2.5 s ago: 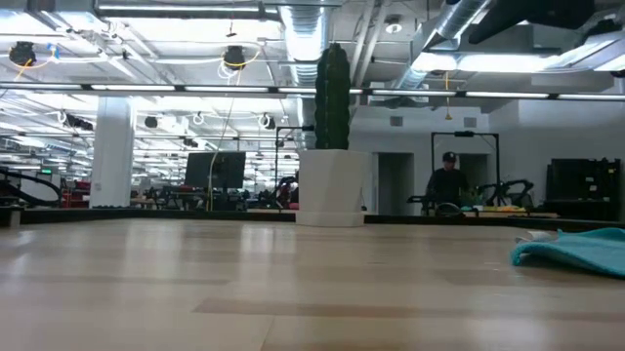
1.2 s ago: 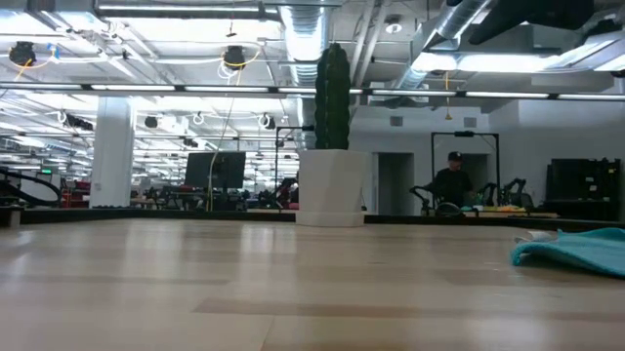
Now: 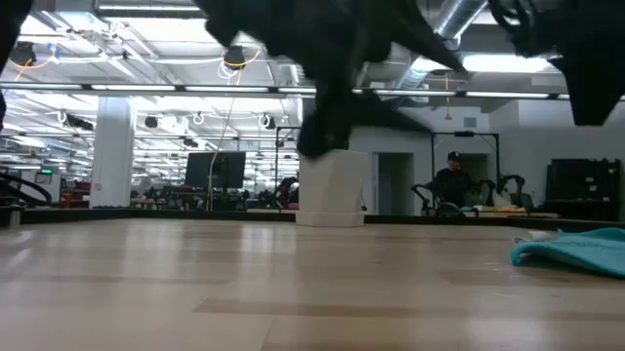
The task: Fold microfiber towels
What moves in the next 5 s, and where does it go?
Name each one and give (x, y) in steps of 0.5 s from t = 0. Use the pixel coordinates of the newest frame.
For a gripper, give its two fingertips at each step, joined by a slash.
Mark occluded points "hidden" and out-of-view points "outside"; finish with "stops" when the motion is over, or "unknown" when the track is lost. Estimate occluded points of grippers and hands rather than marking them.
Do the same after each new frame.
teal microfiber towel: (591, 252) (589, 252) (586, 253) (579, 250) (534, 232) (412, 172) (287, 96) (239, 102) (280, 140) (315, 173) (327, 182)
robot's left gripper: (434, 124)/(465, 68) (526, 241)/(591, 211) (507, 262)/(571, 245) (507, 284)/(511, 284) (421, 183)/(421, 182) outside outside outside outside outside (211, 7)/(211, 7)
robot's right gripper: (584, 121)/(600, 120) (592, 189)/(612, 184) (575, 238)/(597, 227) (574, 242)/(576, 242) (528, 185)/(529, 185) outside outside outside outside outside (422, 34)/(423, 34)

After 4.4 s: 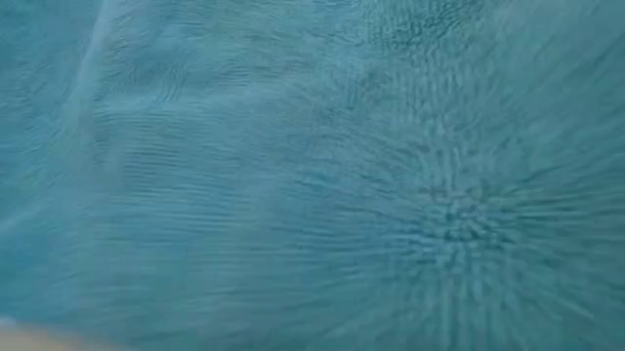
teal microfiber towel: (312, 171) (325, 180) (337, 189) (347, 198) (346, 202) (343, 201) (340, 214) (340, 241) stops
robot's left gripper: outside outside (233, 100)/(233, 100) (249, 115)/(249, 115) (247, 115)/(247, 115) (216, 140)/(216, 140) (197, 153)/(197, 153) (184, 154)/(171, 153) (233, 158)/(223, 150) (206, 198)/(196, 197) (196, 222)/(185, 225)
robot's right gripper: outside (413, 4)/(414, 6) (419, 71)/(419, 71) (433, 103)/(434, 103) (443, 107)/(444, 108) (456, 118)/(457, 119) (464, 131)/(465, 135) (497, 123)/(490, 144) (534, 150)/(500, 168) (552, 243)/(525, 237) (575, 181)/(566, 183)

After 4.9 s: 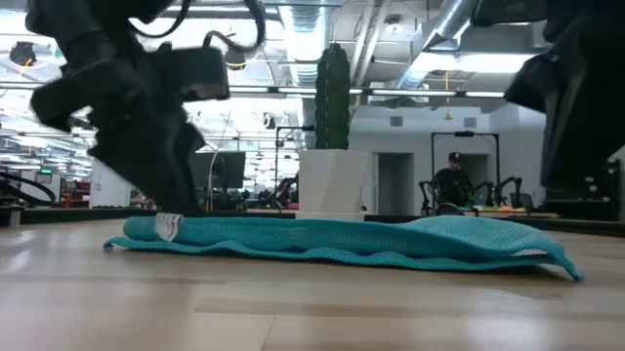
teal microfiber towel: (342, 243) (342, 243) (344, 243) (355, 237) (358, 241) (356, 245) (356, 245) (356, 245) (359, 233) (362, 218) (361, 185)
robot's left gripper: (198, 216)/(188, 218) (187, 245)/(174, 250) (190, 244)/(178, 250) (192, 243)/(180, 250) (192, 243)/(181, 250) (219, 153)/(210, 145) (276, 161)/(277, 154) (277, 225)/(274, 222) (269, 241)/(268, 241) (260, 215)/(260, 215) (271, 111)/(271, 111)
robot's right gripper: (567, 186)/(561, 186) (517, 160)/(508, 161) (476, 231)/(471, 227) (494, 225)/(492, 225) (520, 206)/(510, 203) (489, 183)/(489, 186) (490, 205)/(491, 209) (492, 234)/(494, 235) (491, 246)/(492, 246) (483, 207)/(483, 208) (483, 104)/(483, 104)

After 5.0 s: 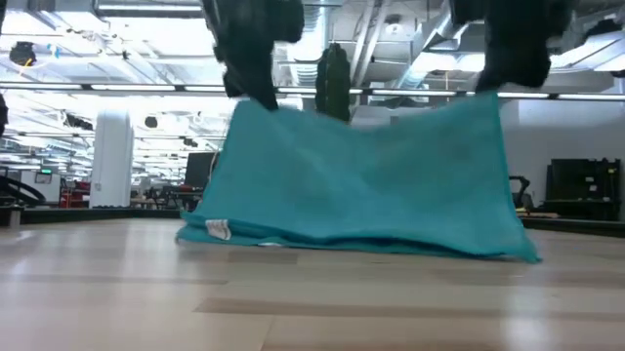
teal microfiber towel: (361, 185) (364, 180) (369, 195) (372, 229) (371, 242) (370, 242) (369, 243) (369, 244) (369, 244) (376, 246) (376, 246)
robot's left gripper: (271, 111)/(271, 111) (190, 41)/(190, 41) (250, 120)/(250, 120) (290, 171)/(291, 174) (311, 162)/(323, 155) (245, 229)/(247, 228) (215, 217)/(211, 215) (309, 91)/(311, 88) (303, 189)/(303, 189) (288, 247)/(288, 247) (289, 247)/(289, 247)
robot's right gripper: (483, 104)/(483, 104) outside (529, 103)/(529, 103) (488, 161)/(490, 163) (449, 116)/(458, 132) (454, 200)/(457, 206) (483, 250)/(485, 253) (425, 129)/(428, 133) (433, 219)/(435, 220) (436, 215)/(437, 215) (471, 247)/(472, 248)

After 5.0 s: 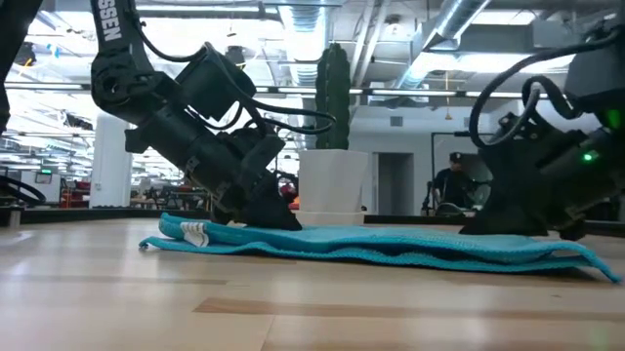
teal microfiber towel: (376, 246) (376, 247) (376, 248) (376, 249) (378, 251) (387, 248) (395, 243) (386, 236) (357, 234) (324, 235) (310, 233)
robot's left gripper: (289, 247)/(289, 247) (319, 149)/(319, 149) (317, 238)/(317, 238) (346, 150)/(346, 150) (398, 208)/(398, 208) (411, 234)/(411, 234) (422, 221)/(422, 221) (365, 182)/(365, 182) (328, 215)/(328, 215) (310, 222)/(310, 222) (303, 221)/(303, 221)
robot's right gripper: (471, 247)/(472, 248) (452, 172)/(453, 173) (475, 246)/(476, 246) (489, 192)/(493, 198) (513, 249)/(516, 250) (540, 246)/(540, 246) (485, 177)/(485, 178) (429, 170)/(430, 170) (373, 185)/(374, 186) (344, 202)/(346, 203) (329, 191)/(331, 192)

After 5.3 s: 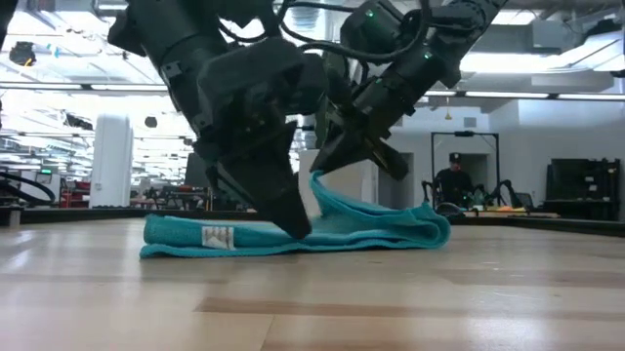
teal microfiber towel: (302, 231) (300, 230) (297, 229) (287, 228) (288, 227) (276, 235) (271, 237) stops
robot's left gripper: (303, 236)/(303, 236) (326, 241)/(326, 241) (295, 242)/(295, 242) (320, 251)/(320, 251) (320, 251)/(320, 251) (327, 248)/(327, 248) (328, 248)/(328, 248) (315, 83)/(315, 83) (233, 141)/(233, 141) (218, 190)/(218, 190) (214, 225)/(214, 225)
robot's right gripper: (312, 174)/(313, 175) (306, 169)/(308, 171) (307, 169)/(309, 171) (294, 154)/(296, 156) (289, 146)/(292, 149) (267, 160)/(270, 164) (246, 151)/(257, 165) (272, 81)/(284, 103) (341, 179)/(356, 191) (372, 221)/(382, 225) (380, 234)/(386, 234)

